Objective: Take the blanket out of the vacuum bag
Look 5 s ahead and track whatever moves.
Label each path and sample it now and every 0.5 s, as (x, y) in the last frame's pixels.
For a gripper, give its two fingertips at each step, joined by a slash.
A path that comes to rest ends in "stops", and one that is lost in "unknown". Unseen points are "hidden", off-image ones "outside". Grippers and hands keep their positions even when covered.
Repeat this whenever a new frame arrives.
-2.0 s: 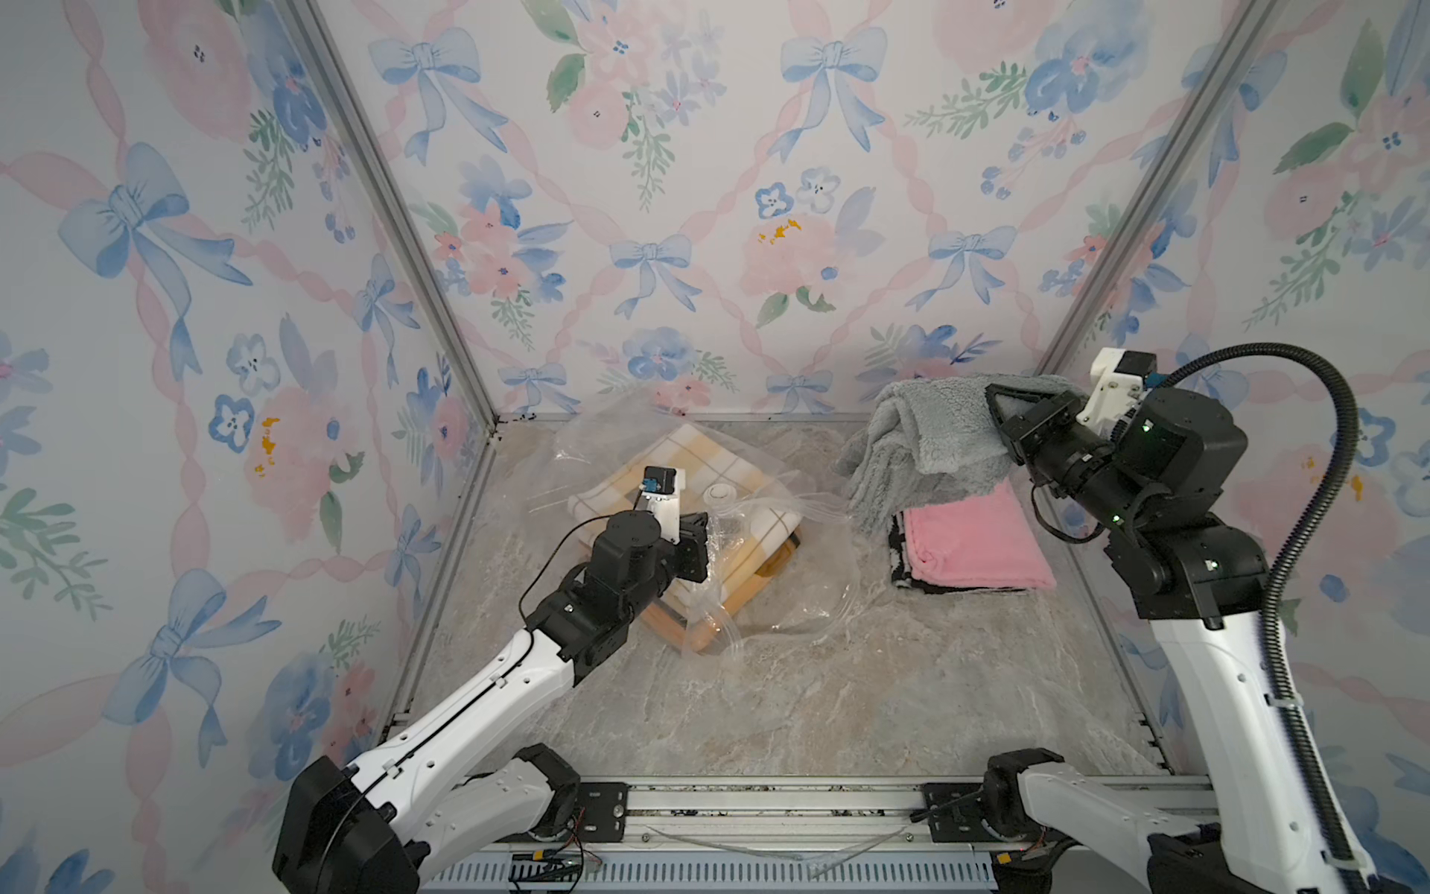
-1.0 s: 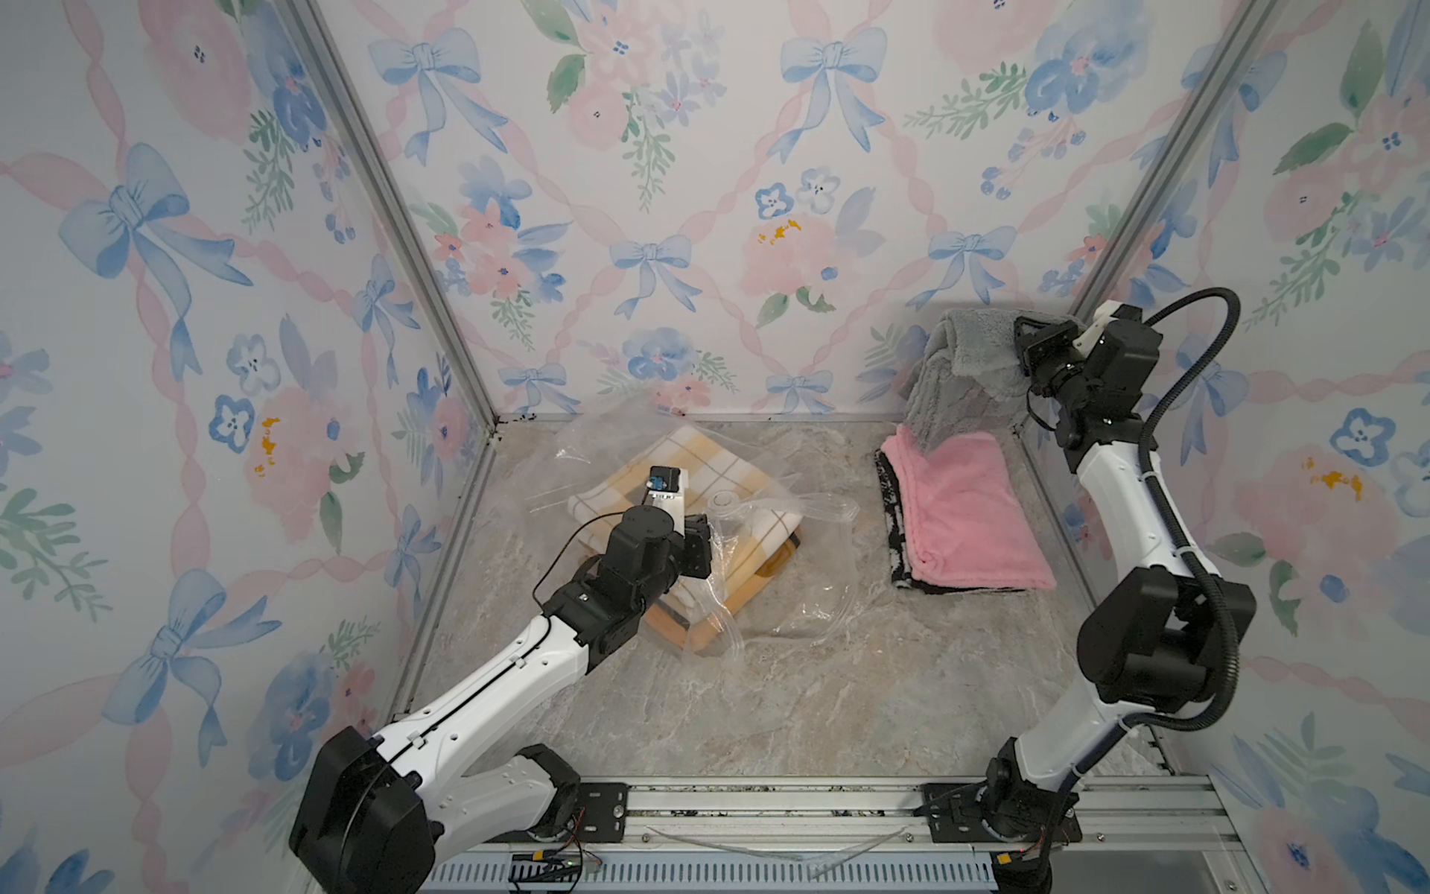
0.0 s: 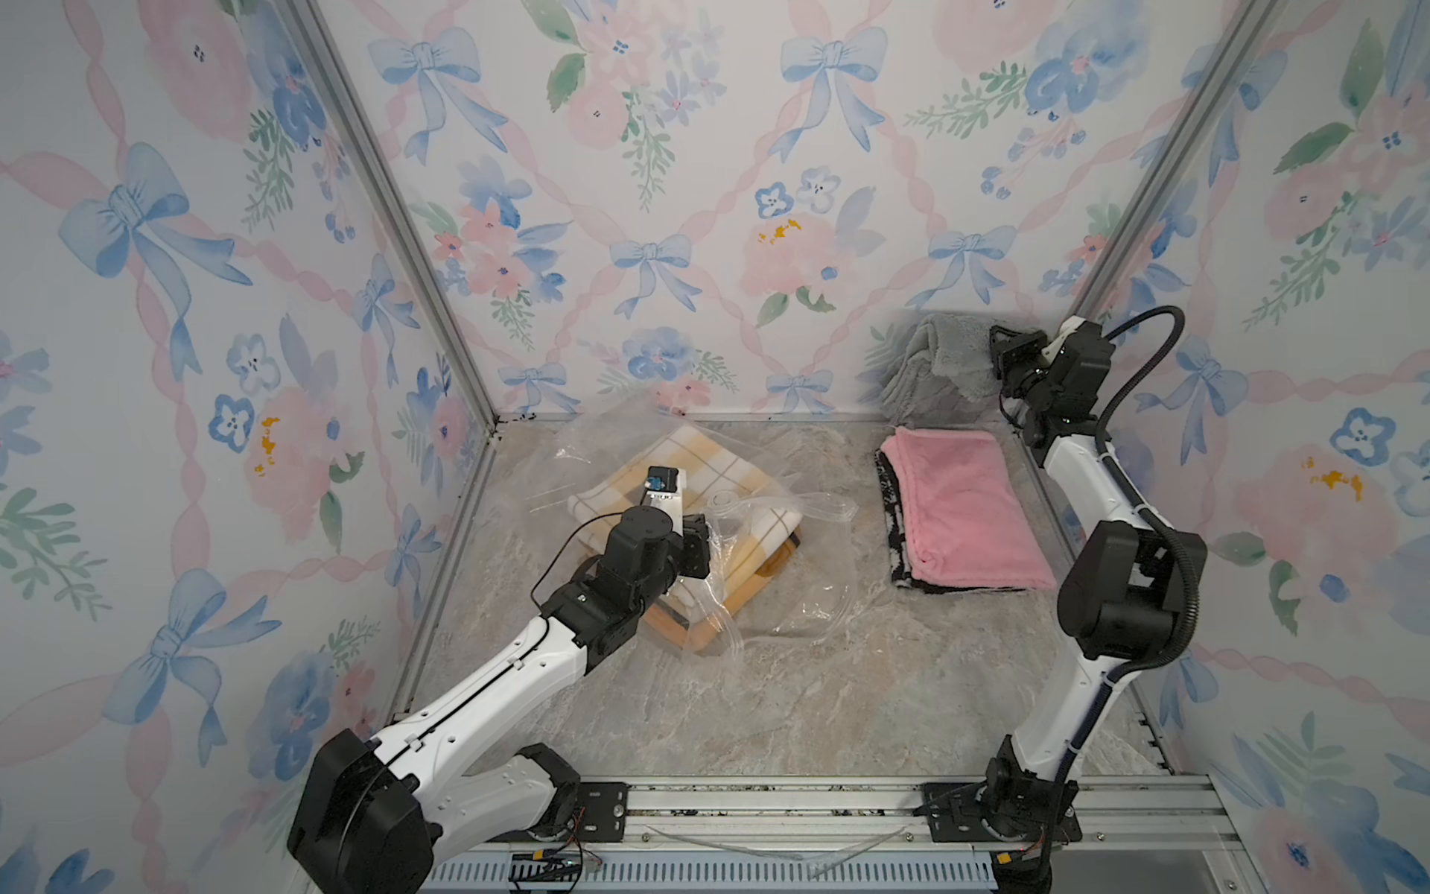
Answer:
grey blanket: (945, 369) (949, 395) (954, 420) (955, 444) (957, 466) (962, 476) (968, 490) stops
robot's left gripper: (703, 519)/(704, 519) (699, 520)/(700, 520) (691, 529)/(692, 529) (689, 533)/(689, 533) (685, 542)/(686, 542) (683, 546)/(684, 546) (683, 546)/(684, 546) (688, 546)/(689, 546) stops
robot's right gripper: (992, 329)/(992, 330) (996, 365)/(996, 366) (996, 403)/(996, 405) (998, 452)/(998, 457) (986, 505)/(987, 514) (991, 505)/(993, 515) (978, 532)/(983, 558) (1033, 554)/(1039, 604) (1051, 552)/(1039, 597) (1038, 561)/(1032, 585) (1053, 535)/(1053, 536)

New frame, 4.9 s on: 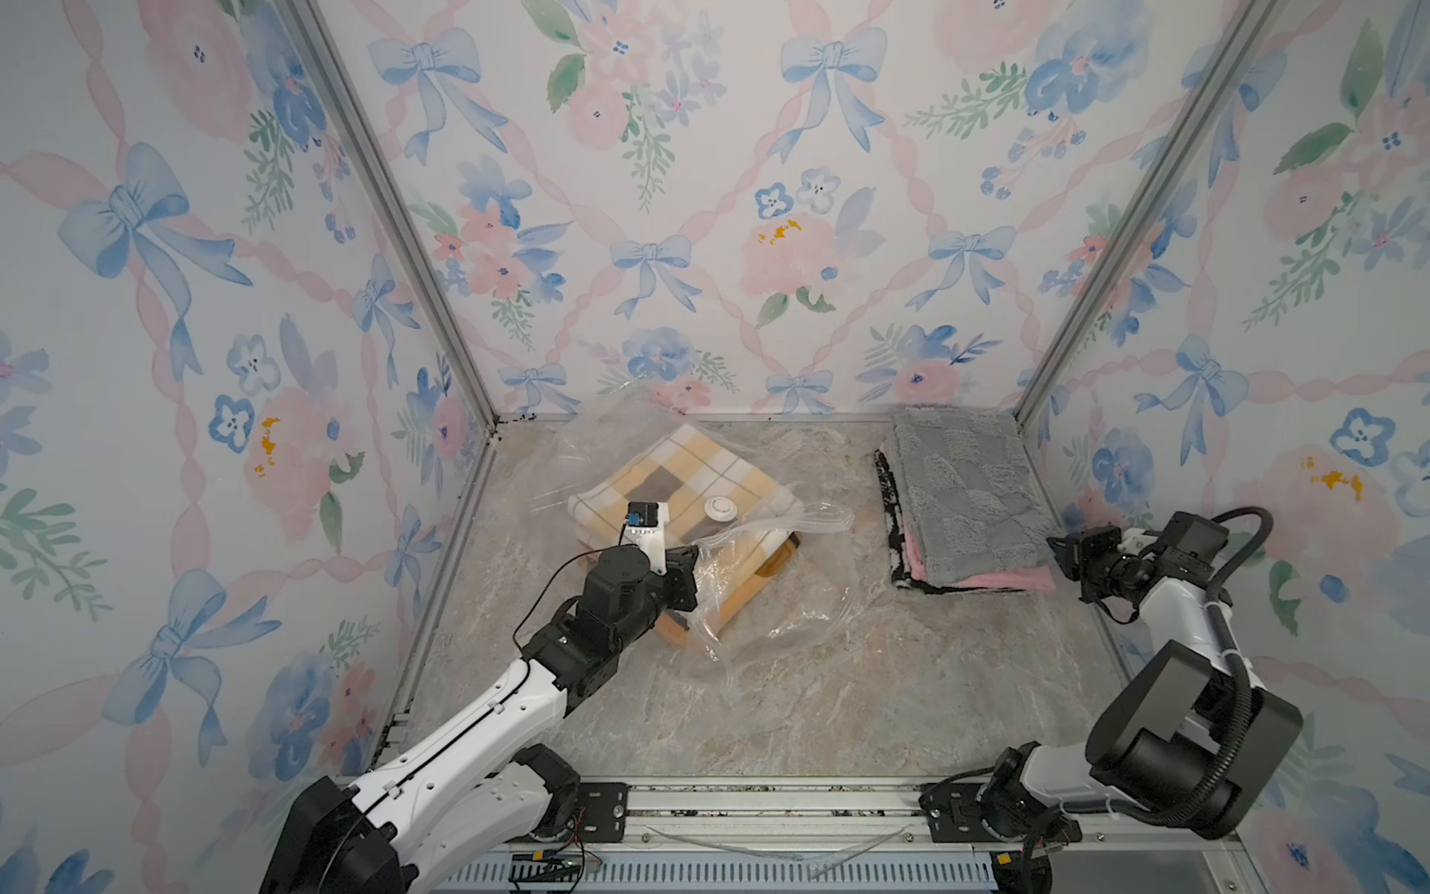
robot's right gripper: (1048, 543)/(1048, 544) (1064, 552)/(1077, 569) (1019, 519)/(1069, 545) (935, 560)/(977, 559) (927, 566)/(965, 558) (935, 572)/(959, 565) (952, 555)/(953, 555) (968, 521)/(968, 521) (941, 549)/(942, 549) (906, 538)/(941, 545) (917, 483)/(944, 491)

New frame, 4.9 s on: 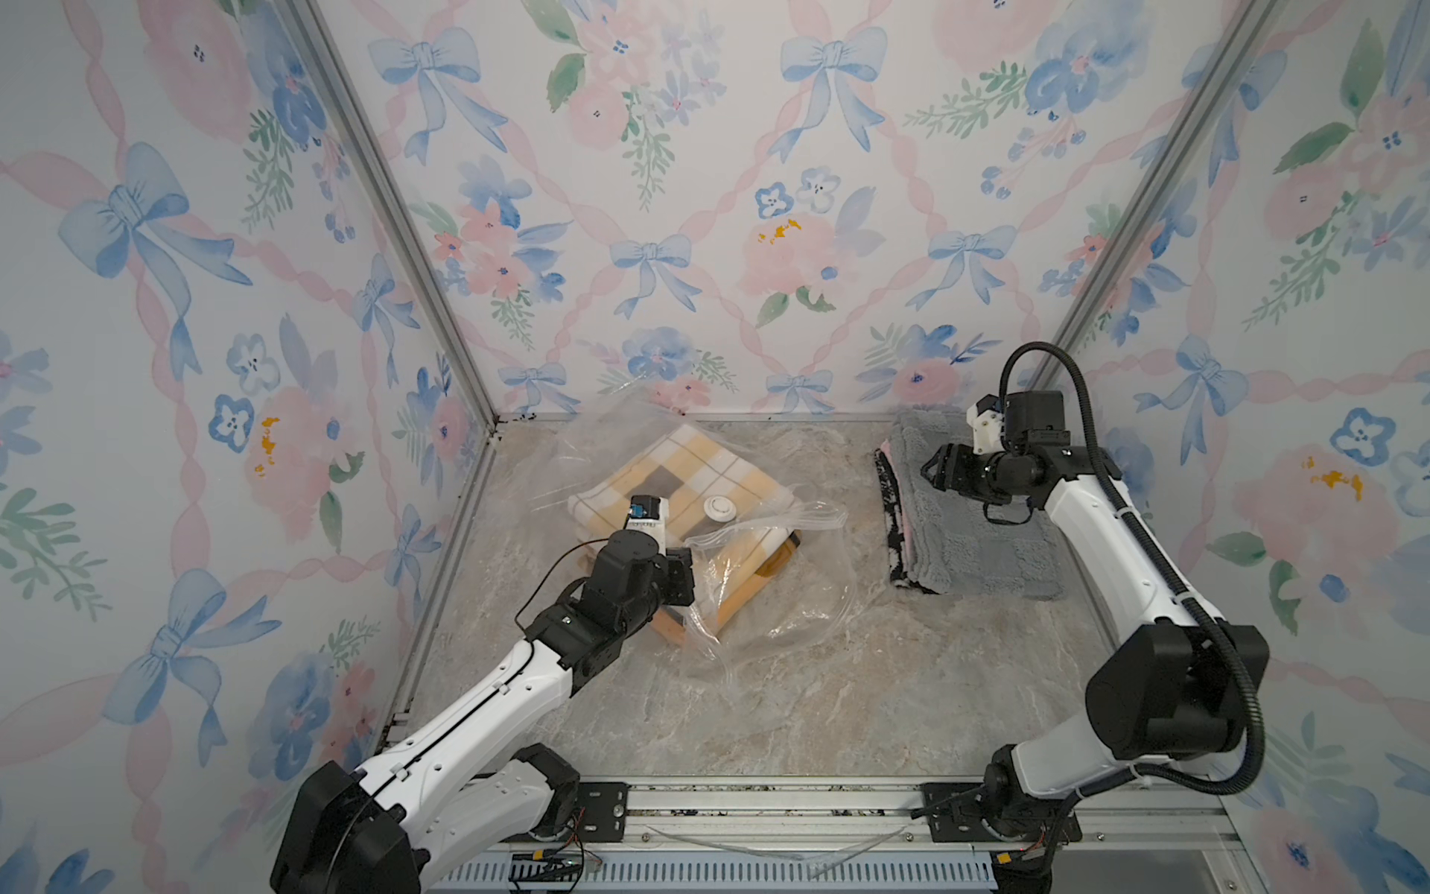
robot's right gripper: (922, 472)/(955, 481) (913, 516)/(937, 522) (917, 452)/(946, 460) (900, 425)/(924, 432) (889, 448)/(911, 454) (907, 421)/(932, 430) (940, 486)/(975, 501) (936, 539)/(978, 548) (924, 575)/(968, 583) (931, 571)/(976, 579) (957, 583)/(1001, 598)

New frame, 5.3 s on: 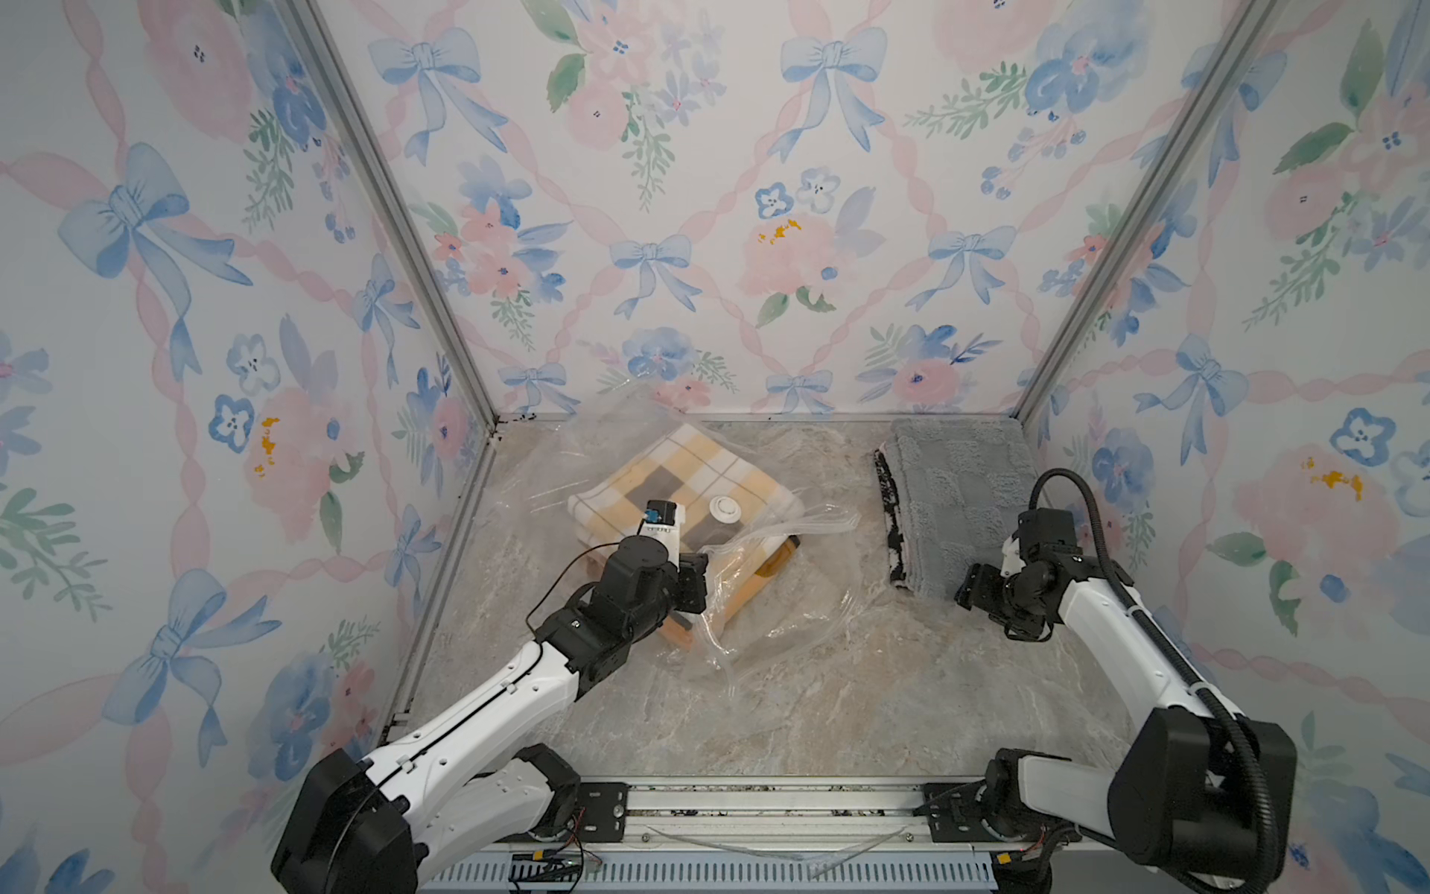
yellow plaid blanket: (686, 516) (686, 516) (686, 516) (686, 516) (686, 516) (686, 516) (676, 513) (663, 508) stops
clear plastic vacuum bag: (702, 532) (704, 527) (704, 523) (703, 524) (699, 525) (698, 525) (684, 522) (668, 519) (657, 515) stops
brown blanket with red stripes: (690, 548) (690, 548) (690, 548) (690, 548) (690, 548) (690, 548) (681, 544) (670, 539) stops
robot's left gripper: (707, 560)/(708, 560) (723, 541)/(723, 541) (727, 523)/(728, 524) (725, 524)/(726, 524) (720, 533)/(721, 534) (722, 529)/(723, 530) (717, 522)/(717, 523) (715, 530)/(716, 531) (716, 532)/(717, 532) (716, 531)/(717, 532) (690, 498)/(691, 498)
robot's right gripper: (959, 598)/(999, 618) (957, 559)/(993, 579) (969, 535)/(1008, 555) (914, 561)/(953, 574) (824, 568)/(856, 582) (753, 551)/(782, 574) (723, 519)/(751, 546) (714, 514)/(740, 537) (709, 518)/(735, 541) (702, 514)/(715, 525) (707, 514)/(708, 515)

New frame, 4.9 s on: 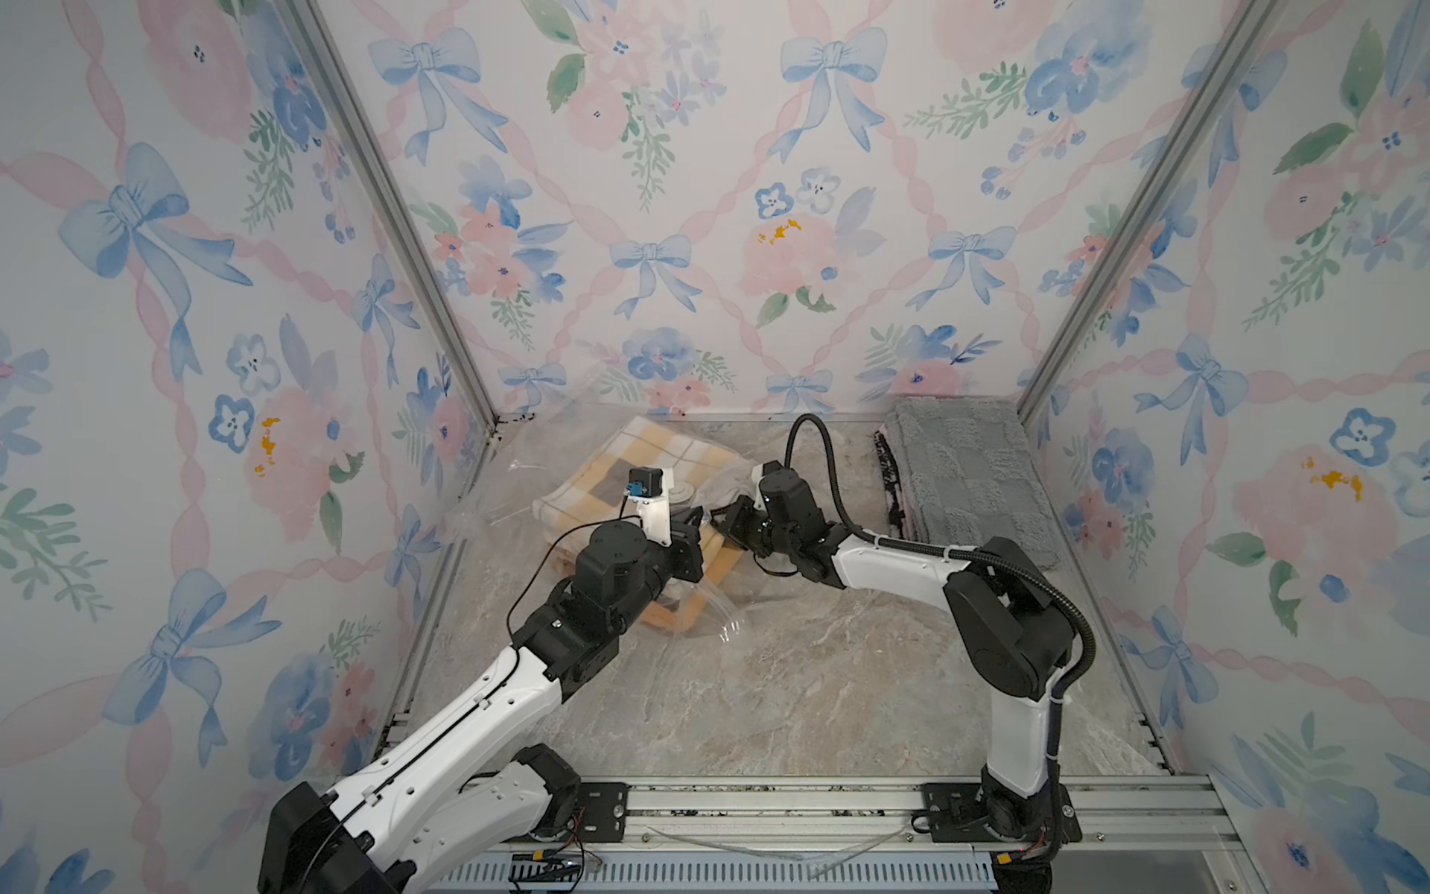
yellow plaid blanket: (652, 503) (666, 505) (697, 507) (703, 511) (721, 503) (704, 498) (700, 503) (690, 503) (690, 505) (686, 510) (737, 524)
clear plastic vacuum bag: (650, 512) (655, 507) (688, 512) (694, 516) (714, 507) (693, 503) (687, 510) (690, 512) stops
brown blanket with red stripes: (661, 536) (670, 536) (702, 543) (705, 547) (723, 538) (706, 534) (703, 537) (699, 539) (699, 539) (695, 539) (685, 535)
robot's left gripper: (701, 510)/(702, 511) (691, 465)/(692, 465) (689, 497)/(689, 497) (682, 497)/(682, 497) (690, 485)/(691, 485) (694, 462)/(695, 462) (628, 434)/(683, 443) (547, 443)/(598, 432) (580, 469)/(607, 463) (578, 473)/(579, 473) (549, 474)/(550, 474)
robot's right gripper: (708, 518)/(710, 519) (701, 518)/(703, 519) (747, 501)/(749, 503) (752, 513)/(754, 514) (767, 491)/(769, 492) (734, 481)/(736, 482) (753, 488)/(755, 490) (756, 492)/(758, 493) (753, 492)/(754, 493) (757, 492)/(759, 494) (809, 500)/(811, 501)

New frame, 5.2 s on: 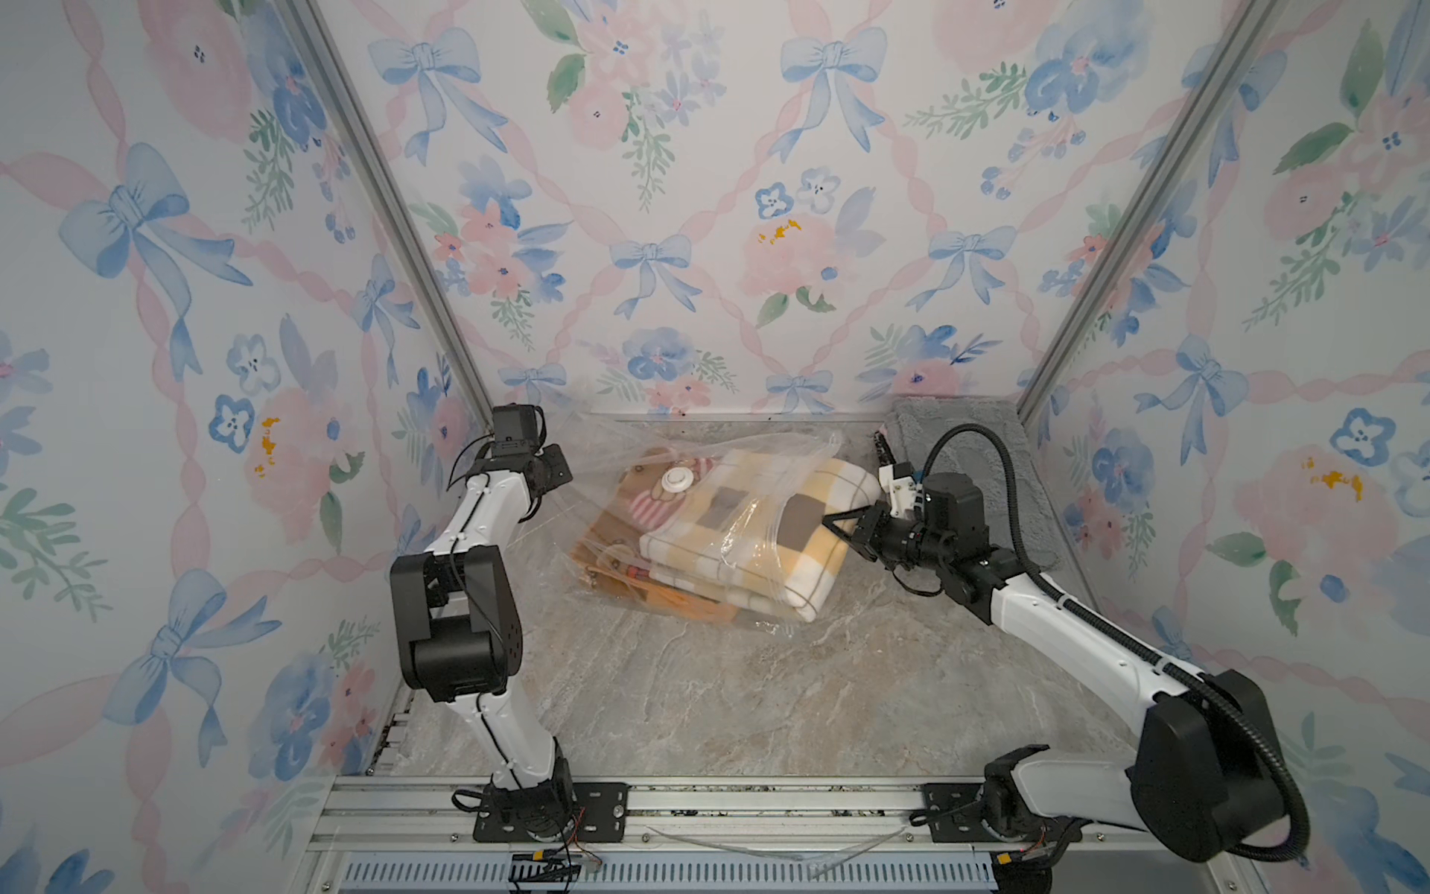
yellow plaid blanket: (757, 530) (757, 534) (748, 538) (740, 539) (740, 538) (744, 535) (806, 546) (868, 539) (925, 486) (967, 413) (997, 373)
robot's right gripper: (827, 521)/(829, 522) (819, 523)/(836, 544) (799, 541)/(823, 570) (788, 546)/(813, 572) (786, 548)/(802, 574) (795, 538)/(795, 539) (856, 540)/(858, 542) (918, 513)/(920, 517) (979, 456)/(980, 460) (1018, 395)/(1019, 400) (1040, 357)/(1041, 362)

